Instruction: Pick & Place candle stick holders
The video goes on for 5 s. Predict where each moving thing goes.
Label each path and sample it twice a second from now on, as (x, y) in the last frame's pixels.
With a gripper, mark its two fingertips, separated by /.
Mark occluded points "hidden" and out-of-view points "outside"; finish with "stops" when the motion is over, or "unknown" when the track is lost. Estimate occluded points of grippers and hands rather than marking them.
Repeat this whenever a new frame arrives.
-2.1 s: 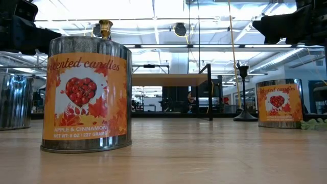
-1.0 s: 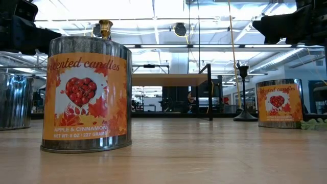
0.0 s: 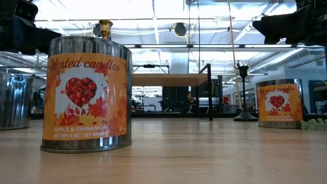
gold candlestick holder: (105, 74) (105, 74) (105, 74) (105, 74) (105, 74) (105, 74) (115, 59) (125, 44) (130, 17) (119, 33) (115, 48)
robot's left gripper: (72, 40)/(60, 36) (72, 40)/(60, 36) (72, 25)/(60, 17) (81, 37)/(76, 29) (94, 53)/(91, 47) (104, 67)/(103, 62) (113, 75)/(112, 74) (124, 48)/(124, 47) (135, 15)/(136, 15) (121, 37)/(121, 37) (120, 51)/(121, 51)
robot's right gripper: (262, 33)/(254, 36) (262, 31)/(254, 36) (262, 29)/(254, 34) (262, 26)/(255, 31) (262, 26)/(255, 30) (262, 26)/(255, 30) (262, 27)/(254, 31) (261, 30)/(254, 34) stops

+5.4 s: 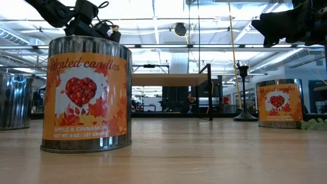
robot's left gripper: (120, 53)/(120, 53) (119, 55)/(121, 54) (118, 57)/(121, 56) (113, 51)/(116, 50) (108, 45)/(109, 42) (111, 39)/(111, 36) stops
robot's right gripper: (261, 30)/(253, 35) (261, 30)/(253, 35) (261, 24)/(254, 28) (261, 24)/(254, 28) (247, 55)/(247, 58) (247, 71)/(250, 73) (250, 85)/(255, 85) (246, 88)/(251, 89) (242, 93)/(246, 93) (244, 101)/(247, 102) (238, 94)/(240, 94)

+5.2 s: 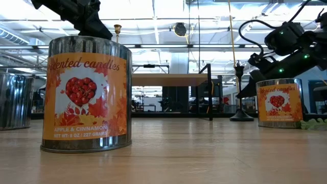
black candlestick holder: (241, 94) (233, 69) (225, 44) (204, 27) (171, 29) (157, 44) (156, 53) (155, 62) stops
robot's right gripper: (238, 94)/(238, 94) (233, 81)/(233, 82) (233, 57)/(233, 57) (203, 20)/(203, 20) (165, 28)/(165, 28) (157, 52)/(157, 52) (156, 62)/(157, 62) (156, 63)/(156, 63) (155, 65)/(158, 66) (163, 68)/(167, 68) (182, 57)/(184, 58)

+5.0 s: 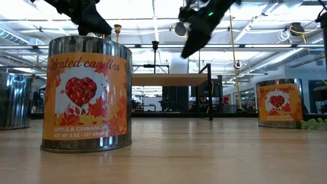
gold candlestick holder: hidden hidden hidden hidden hidden hidden hidden hidden (177, 10) (179, 28) (183, 49)
robot's left gripper: (111, 32)/(111, 29) (112, 29)/(112, 26) (115, 24)/(115, 20) (115, 24)/(115, 21) (115, 24)/(115, 21) (115, 24)/(115, 21) (115, 24)/(115, 21) (115, 24)/(115, 21) (115, 24)/(115, 21) (116, 27)/(116, 24) (117, 34)/(117, 31)
robot's right gripper: (182, 57)/(184, 58) (257, 40)/(248, 45) outside/(326, 35) outside outside outside outside outside outside (176, 11)/(176, 12) (183, 45)/(183, 45)

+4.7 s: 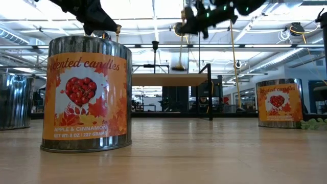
gold candlestick holder: (181, 40) (184, 54) stops
silver candle tin: (10, 101) (10, 101) (10, 101) (10, 101) (10, 101) (10, 101) (10, 101) (10, 101) (41, 74) (79, 39) (112, 10)
robot's left gripper: (117, 29)/(117, 26) (118, 35)/(118, 32) (117, 35)/(117, 32) (117, 35)/(117, 32) (115, 35)/(115, 32) (93, 52)/(93, 49) (62, 63)/(61, 60) (32, 84)/(27, 83) (21, 92)/(18, 91) (60, 67)/(59, 66) (107, 8)/(107, 8)
robot's right gripper: (180, 31)/(180, 32) (183, 44)/(183, 45) (182, 45)/(182, 46) (182, 48)/(184, 49) (184, 55)/(187, 57) (188, 63)/(191, 65) (197, 67)/(200, 69) (208, 51)/(209, 55) (218, 55)/(217, 59) (217, 52)/(216, 57) (216, 48)/(216, 53)

